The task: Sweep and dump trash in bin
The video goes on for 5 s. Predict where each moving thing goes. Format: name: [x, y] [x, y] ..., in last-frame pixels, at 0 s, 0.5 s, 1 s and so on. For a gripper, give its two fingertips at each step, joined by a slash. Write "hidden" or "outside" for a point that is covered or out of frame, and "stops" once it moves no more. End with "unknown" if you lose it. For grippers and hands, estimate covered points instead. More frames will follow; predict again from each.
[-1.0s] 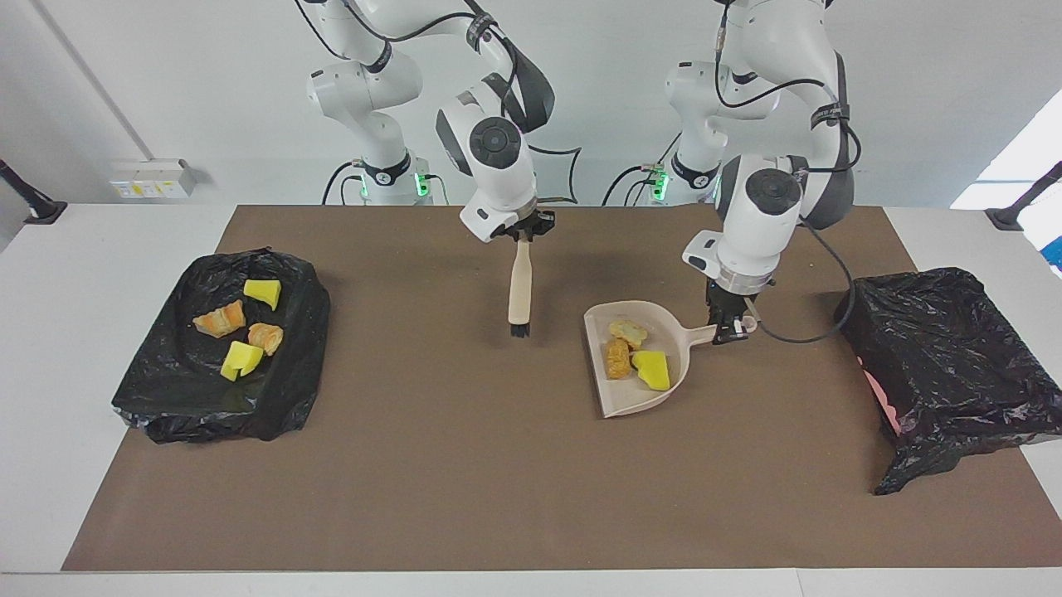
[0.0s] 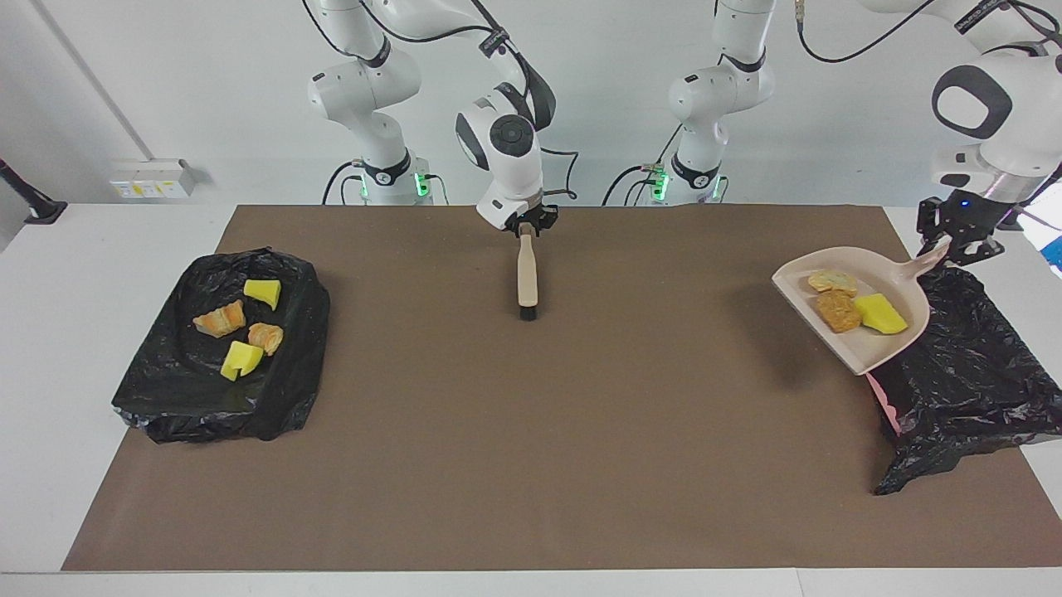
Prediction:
beige dustpan: [853, 305] [929, 301] [996, 299] [1012, 297] [1022, 283] [978, 301] [866, 340] [756, 384] [654, 419] [590, 438] [562, 455]
yellow sponge piece: [879, 313] [954, 310] [1009, 313] [981, 328] [962, 324] [953, 315] stops
orange-brown bread piece: [836, 310] [909, 309] [952, 319] [903, 346] [904, 348] [904, 348] hidden [904, 348] stops
pale bread piece: [831, 284] [898, 281] [939, 289] [899, 317] [898, 318] [898, 318] hidden [898, 318] stops
robot's left gripper: [943, 251]/[958, 262] [1042, 239]/[1060, 250] outside outside outside outside [945, 272]/[962, 286] [809, 300]/[827, 310] [663, 338]/[681, 343] [590, 355]/[607, 357] [550, 384]/[566, 385]
robot's right gripper: [519, 238]/[542, 236] [481, 269]/[525, 269] [407, 289]/[457, 292] [302, 265]/[359, 269] [229, 234]/[288, 238] [220, 224]/[279, 230] [218, 214]/[278, 219] stops

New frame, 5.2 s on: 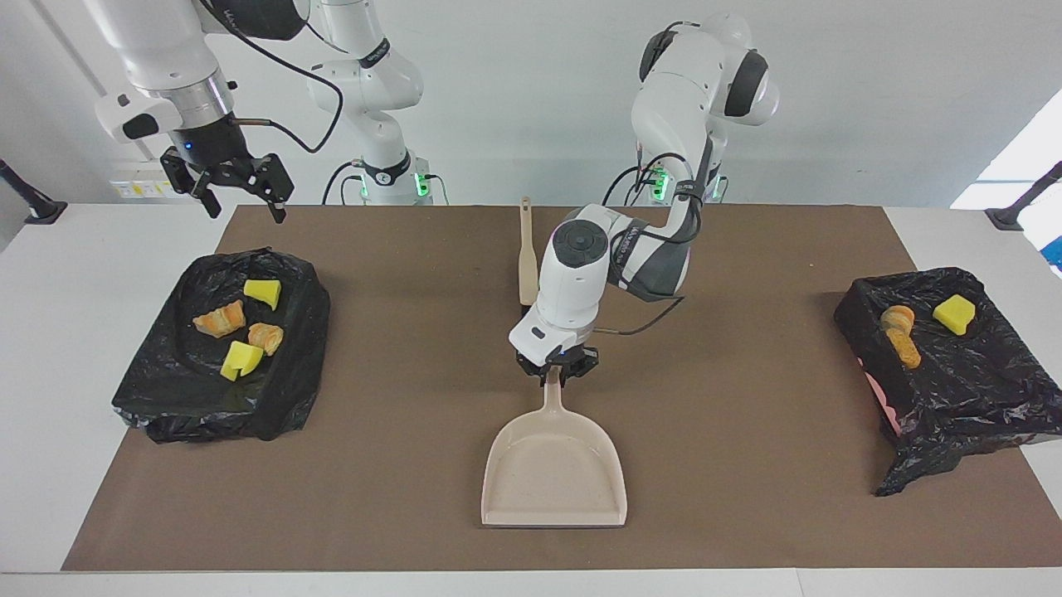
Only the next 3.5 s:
beige dustpan: [554, 461] [543, 456] [534, 453] stops
robot's left gripper: [544, 384]/[560, 385] [535, 379]/[552, 380] [530, 380]/[558, 381] [580, 352]/[631, 351] [706, 272]/[761, 276] [791, 222]/[851, 227] [818, 198]/[881, 206] [816, 196]/[878, 204]

